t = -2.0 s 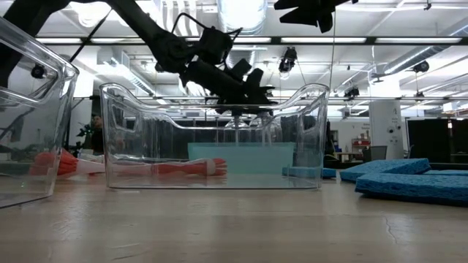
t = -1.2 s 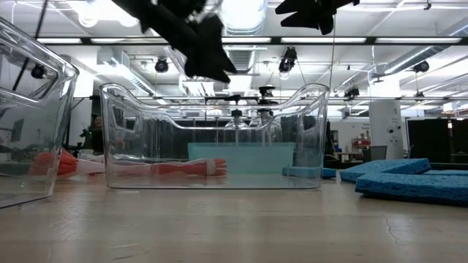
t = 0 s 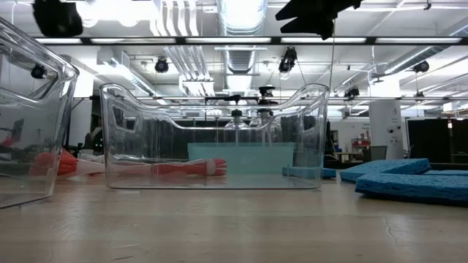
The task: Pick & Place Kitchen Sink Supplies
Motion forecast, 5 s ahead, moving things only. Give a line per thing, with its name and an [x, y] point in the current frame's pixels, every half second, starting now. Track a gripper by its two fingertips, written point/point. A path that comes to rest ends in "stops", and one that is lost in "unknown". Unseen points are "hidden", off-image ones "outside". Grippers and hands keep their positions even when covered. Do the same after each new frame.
robot's left gripper: [67, 17]/outside [5, 21]/outside outside outside outside outside outside outside outside outside outside

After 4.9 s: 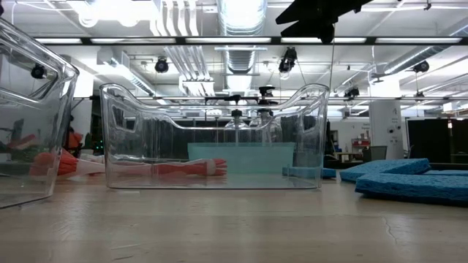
clear soap dispenser with black pump: hidden [16, 99] [67, 82] [116, 70] [171, 72] [202, 89] [212, 113] [216, 124] [214, 126] [226, 128] [227, 128]
robot's left gripper: outside outside [41, 19]/[35, 13] [96, 24]/[94, 20] [152, 28]/[151, 26] [188, 56]/[188, 54] [199, 82]/[199, 81] [206, 89]/[207, 88] [201, 97]/[203, 95] [201, 98]/[204, 94] [194, 69]/[197, 63]

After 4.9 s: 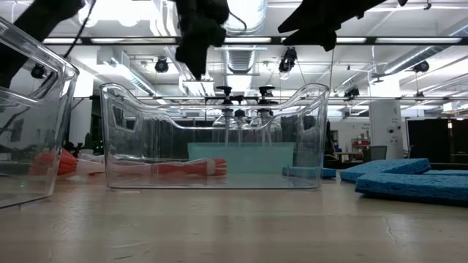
red and white wide-bristled brush: [123, 164] [123, 164] [123, 164] [123, 164] [123, 164] [123, 164] [123, 164] [123, 164] [140, 141] [168, 103] [197, 65]
robot's left gripper: [198, 78]/[201, 73] [166, 58]/[167, 51] [138, 85]/[137, 79] [110, 124]/[105, 120] [101, 149]/[94, 147] [94, 162]/[87, 160] [92, 168]/[86, 166] [94, 167]/[91, 166] [84, 159]/[82, 159] [113, 98]/[111, 98] [182, 35]/[181, 29]
robot's right gripper: [279, 31]/[283, 43] [280, 32]/[284, 44] [280, 31]/[283, 44] [282, 39]/[285, 51] [282, 39]/[285, 51] [282, 39]/[285, 51] [284, 44]/[287, 57] stops

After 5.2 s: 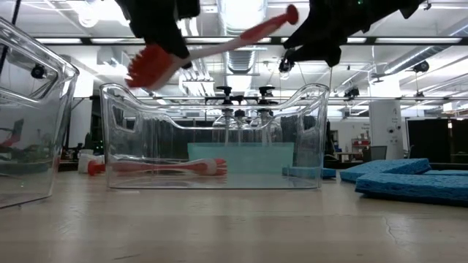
red and white wide-bristled brush: [208, 50] [206, 89] [203, 123] [203, 134] [199, 155] stops
red and white round-headed brush: [157, 167] [157, 167] [157, 167] [157, 167] [157, 167] [157, 167] [157, 167] [157, 166] [156, 163] [156, 161] [168, 120]
robot's left gripper: [187, 56]/[186, 50] [184, 97]/[184, 92] [176, 125]/[176, 122] [176, 132]/[177, 125] [177, 79]/[176, 66] [138, 85]/[136, 85] [127, 134]/[123, 136] [133, 153]/[124, 158] [129, 168]/[120, 173] [128, 161]/[126, 163] [125, 127]/[124, 128]

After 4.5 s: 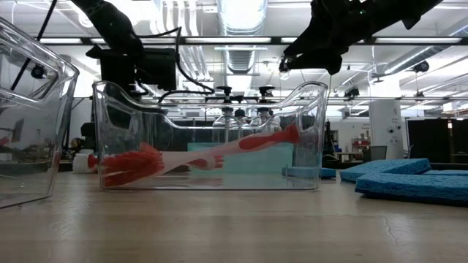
red and white wide-bristled brush: [199, 155] [199, 155] [199, 156] [198, 156] [191, 157] stops
red and white round-headed brush: [156, 161] [168, 120] [179, 79] [189, 57] [192, 106] [192, 124] [191, 134] [191, 140] stops
clear plastic bin: [209, 139] [209, 139] [209, 139] [208, 139] [201, 139] stops
robot's left gripper: [128, 161]/[126, 163] [125, 127]/[124, 128] [170, 54]/[169, 48] [170, 62]/[170, 54] [159, 111]/[157, 104] [170, 107]/[167, 92] [161, 75]/[153, 57] [142, 87]/[138, 90] [138, 125]/[136, 126] [135, 150]/[129, 155] [134, 160]/[127, 164]

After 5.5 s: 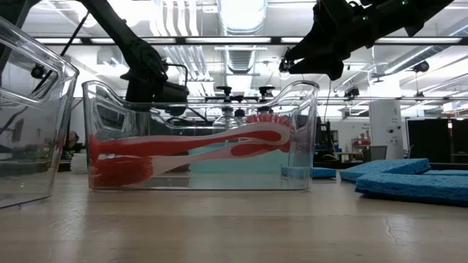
red and white wide-bristled brush: [190, 159] [190, 159] [190, 159] [190, 159] [190, 159] [190, 159] [170, 159] [162, 159] stops
red and white round-headed brush: [191, 140] [191, 140] [191, 140] [191, 140] [191, 140] [191, 140] [171, 141] [163, 142] stops
black-handled brush with white bristles: [122, 162] [110, 158] [97, 122] [84, 86] [157, 48] [191, 64] [192, 96] [191, 118] [191, 123] stops
clear plastic bin: [200, 139] [200, 139] [200, 139] [200, 139] [200, 139] [200, 139] [176, 139] [165, 139] stops
robot's left gripper: [127, 167]/[122, 170] [112, 165]/[109, 166] [89, 131]/[87, 130] [91, 94]/[90, 90] [180, 36]/[179, 25] [201, 68]/[197, 59] [195, 106]/[187, 102] [187, 129]/[177, 127] [181, 97]/[165, 94] [156, 86]/[149, 89] [159, 120]/[155, 124]

